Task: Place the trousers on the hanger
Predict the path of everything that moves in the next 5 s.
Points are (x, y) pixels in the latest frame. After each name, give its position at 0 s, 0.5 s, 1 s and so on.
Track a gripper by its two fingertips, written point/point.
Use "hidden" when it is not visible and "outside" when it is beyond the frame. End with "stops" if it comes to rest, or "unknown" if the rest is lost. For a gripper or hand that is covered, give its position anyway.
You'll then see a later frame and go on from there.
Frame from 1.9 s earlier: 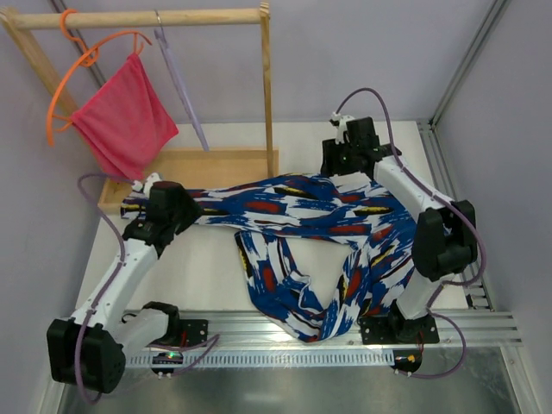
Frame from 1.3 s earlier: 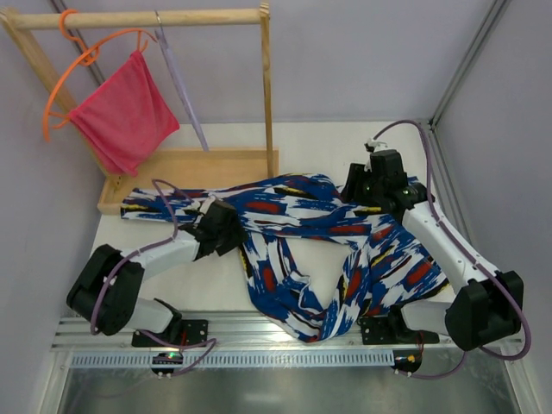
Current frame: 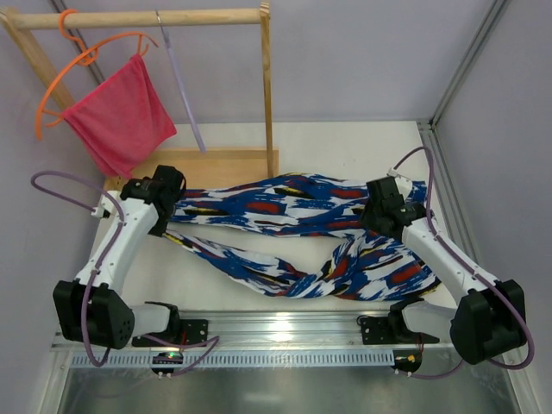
robot's left gripper: (152, 230)/(152, 230) (136, 230)/(136, 230) (140, 244)/(140, 244) (134, 236)/(134, 235) (135, 235)/(135, 235) (110, 248)/(110, 248) (100, 248)/(102, 227) (119, 275)/(124, 256) (121, 285)/(125, 267) (116, 302)/(118, 284) (120, 289)/(120, 289)
robot's right gripper: (364, 222)/(376, 227) (374, 228)/(380, 233) (406, 206)/(420, 222) (412, 197)/(426, 212) (419, 192)/(419, 192) (435, 192)/(436, 192) (420, 181)/(431, 189) (336, 193)/(350, 192) (293, 272)/(303, 263) (303, 273)/(314, 265) (306, 270)/(312, 266)

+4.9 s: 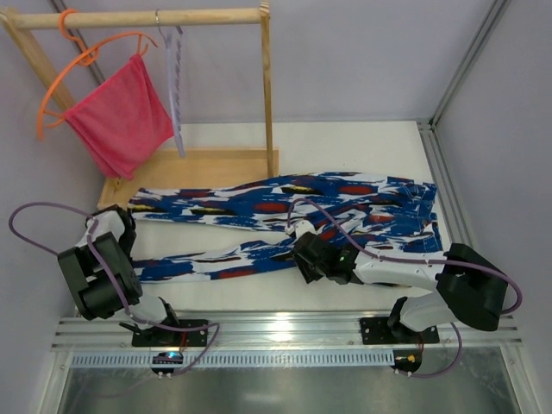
blue patterned trousers: (312, 227) (312, 227) (312, 227) (312, 227) (311, 228) (310, 229) (308, 231) (305, 233) (302, 236) stops
robot's left gripper: (121, 292)/(121, 292) (110, 277)/(110, 274) (121, 296)/(122, 277) (130, 280)/(130, 278) (121, 267)/(121, 267) (112, 248)/(112, 248) (110, 244)/(111, 244) (106, 252)/(111, 237) (132, 264)/(143, 237) (150, 248)/(154, 240) (165, 230)/(165, 230)
robot's right gripper: (303, 271)/(313, 265) (309, 271)/(309, 271) (306, 270)/(306, 269) (302, 272)/(307, 268) (301, 276)/(314, 267) (304, 275)/(304, 275) (310, 287)/(310, 286) (298, 272)/(309, 268) (342, 217)/(354, 224) (380, 223)/(389, 233) (397, 228)/(406, 239)

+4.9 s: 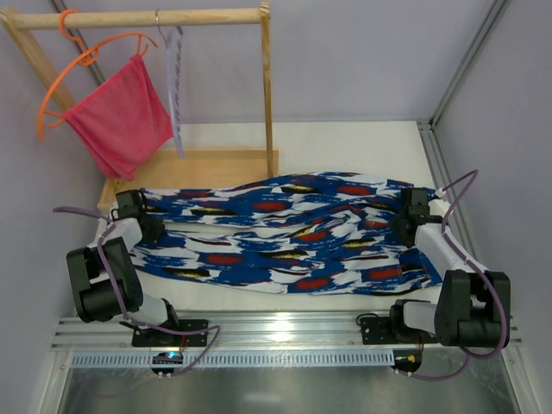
robot's left gripper: (163, 231)/(163, 231) (173, 224)/(174, 221) (128, 250)/(134, 233) (138, 259)/(140, 252) (133, 257)/(139, 241) (124, 255)/(125, 252) (128, 257)/(128, 257) (122, 266)/(122, 266) (122, 284)/(122, 283) (109, 235)/(112, 215) (140, 214)/(146, 197)
robot's right gripper: (397, 228)/(406, 239) (402, 228)/(411, 239) (398, 225)/(407, 236) (396, 224)/(405, 234) (395, 224)/(404, 233) (394, 222)/(402, 232) (394, 221)/(403, 230) (415, 232)/(422, 246) (444, 268)/(445, 282) (434, 195)/(443, 214) (415, 166)/(425, 180)

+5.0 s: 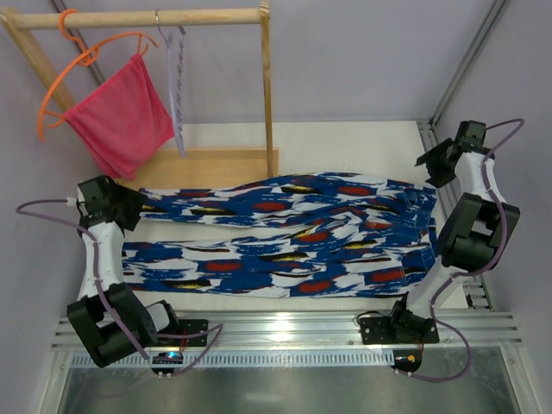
robot's left gripper: (140, 215)/(146, 198) (143, 211)/(149, 194) (137, 203)/(145, 187) (143, 221)/(151, 205) (152, 222)/(155, 214) (151, 223)/(151, 223) (152, 229)/(156, 212) (155, 223)/(156, 215) (151, 229)/(151, 229) (139, 235)/(139, 211) (149, 222)/(148, 207)
robot's right gripper: (416, 167)/(426, 182) (419, 207)/(429, 219) (412, 191)/(425, 203) (397, 178)/(412, 190) stops

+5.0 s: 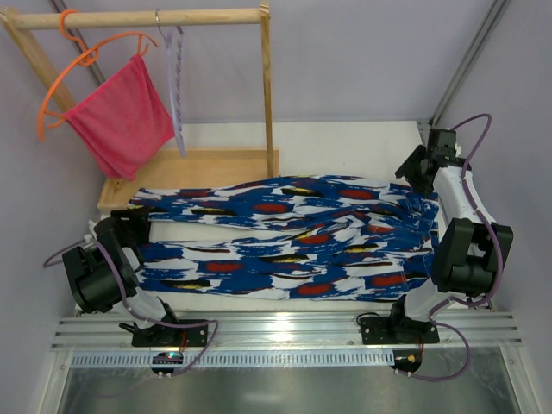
robot's left gripper: (148, 221)/(148, 206) (143, 212)/(143, 211) (140, 237)/(140, 236) (126, 243)/(130, 225) (122, 220)/(125, 200) (128, 211)/(140, 184) (138, 211)/(149, 185) (137, 211)/(148, 185) (136, 212)/(147, 186) (139, 217)/(147, 192) (141, 210)/(146, 184)
robot's right gripper: (398, 178)/(414, 190) (399, 178)/(414, 190) (403, 187)/(417, 200) (410, 193)/(423, 207) (415, 176)/(425, 188) (425, 192)/(433, 202) (424, 194)/(431, 204) (421, 184)/(426, 195) (419, 182)/(423, 194) (419, 191)/(419, 192) (416, 178)/(416, 178)

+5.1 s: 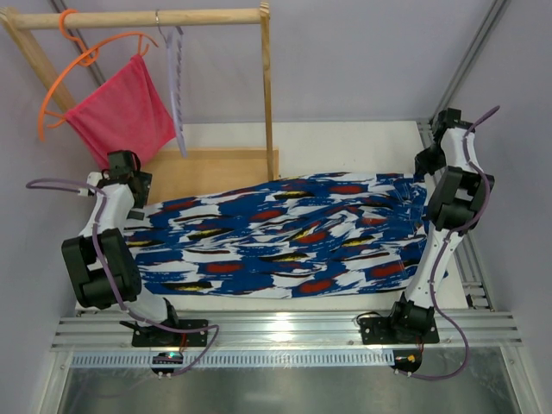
blue patterned trousers: (287, 239) (287, 239) (287, 239) (288, 238) (291, 235) (294, 232) (293, 231) (289, 239) (290, 246) (295, 249) (298, 252)
robot's left gripper: (142, 212)/(147, 186) (137, 220)/(140, 196) (129, 235)/(128, 212) (128, 227)/(128, 211) (128, 216)/(128, 216) (122, 195)/(122, 194) (101, 194)/(101, 194) (103, 217)/(103, 217) (105, 237)/(105, 237) (104, 257)/(103, 256) (77, 273)/(70, 246)
robot's right gripper: (416, 177)/(416, 177) (415, 175)/(415, 176) (413, 177)/(413, 177) (413, 177)/(414, 177) (416, 174)/(416, 174) (415, 154)/(415, 154) (434, 157)/(435, 158) (439, 177)/(439, 177) (448, 193)/(448, 194) (456, 221)/(456, 222) (464, 221)/(467, 236)

